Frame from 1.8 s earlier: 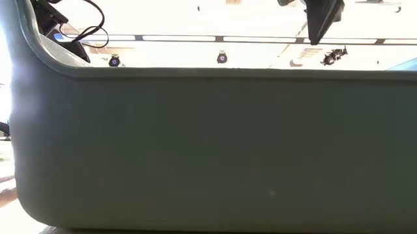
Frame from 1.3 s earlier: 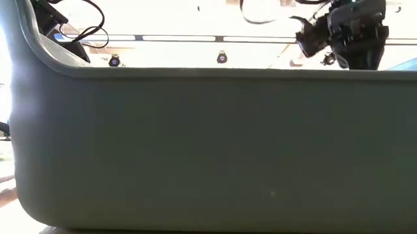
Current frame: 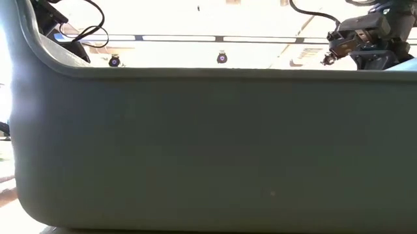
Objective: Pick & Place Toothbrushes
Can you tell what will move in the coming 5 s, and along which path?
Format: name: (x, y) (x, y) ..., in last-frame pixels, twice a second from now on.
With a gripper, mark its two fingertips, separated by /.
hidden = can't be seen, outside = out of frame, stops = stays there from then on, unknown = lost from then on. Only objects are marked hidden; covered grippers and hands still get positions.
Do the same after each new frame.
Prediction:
right gripper: (374, 117)/(362, 113) (355, 114)/(343, 109) (326, 104)/(319, 98) (313, 98)/(309, 91) (335, 110)/(328, 105) (357, 127)/(345, 122) (358, 138)/(348, 133) (357, 135)/(347, 130) (353, 139)/(344, 134) (349, 143)/(341, 139) (345, 147)/(339, 143)

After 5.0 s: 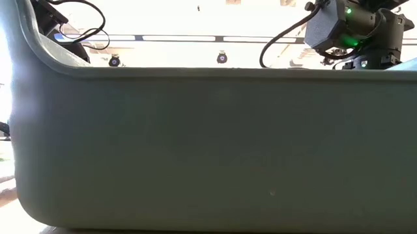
orange and white toothbrush: hidden hidden hidden hidden hidden hidden (249, 20) (221, 18) (212, 37) (207, 51) (202, 65)
right gripper: (345, 147)/(339, 143) (344, 147)/(340, 145) (344, 147)/(341, 145) (326, 125)/(325, 123) (304, 98)/(305, 96) (274, 44)/(276, 42) (257, 11)/(259, 9) outside (195, 29)/(192, 25) (196, 42)/(193, 38) (193, 58)/(189, 54)

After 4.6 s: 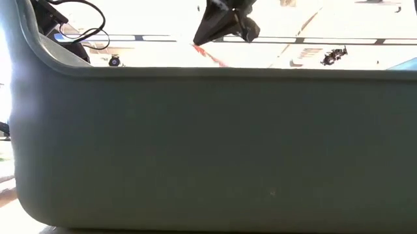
orange and white toothbrush: (206, 54) (201, 68) hidden hidden hidden hidden hidden hidden hidden hidden hidden
right gripper: (197, 45)/(194, 42) (192, 62)/(188, 57) (194, 91)/(192, 86) (196, 91)/(193, 86) (197, 92)/(195, 87) (195, 92)/(197, 88) (192, 90)/(200, 87) (202, 62)/(204, 58) (235, 31)/(236, 27) (282, 22)/(283, 18) (330, 23)/(329, 18)

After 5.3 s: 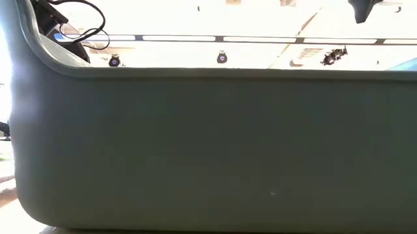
right gripper: (359, 23)/(356, 18) (366, 29)/(364, 22) outside outside outside outside outside outside outside outside outside

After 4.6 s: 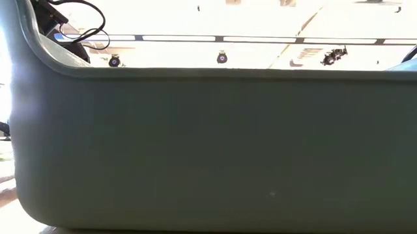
purple and white toothbrush: hidden hidden hidden hidden hidden (267, 43) (257, 15) (267, 1) hidden (278, 22) (265, 43)
right gripper: outside outside (401, 140)/(398, 137) (366, 115)/(365, 114) (308, 73)/(310, 75) (257, 33)/(261, 36) (241, 11)/(245, 15) outside outside (216, 7)/(222, 17) (215, 29)/(220, 41)

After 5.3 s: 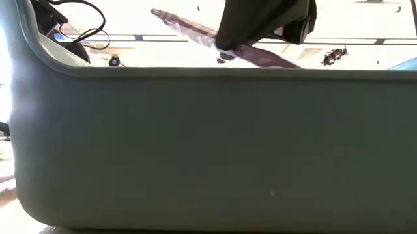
right gripper: (219, 48)/(220, 62) (231, 48)/(241, 50) (244, 29)/(255, 42) outside outside outside outside outside outside outside (395, 103)/(384, 91)

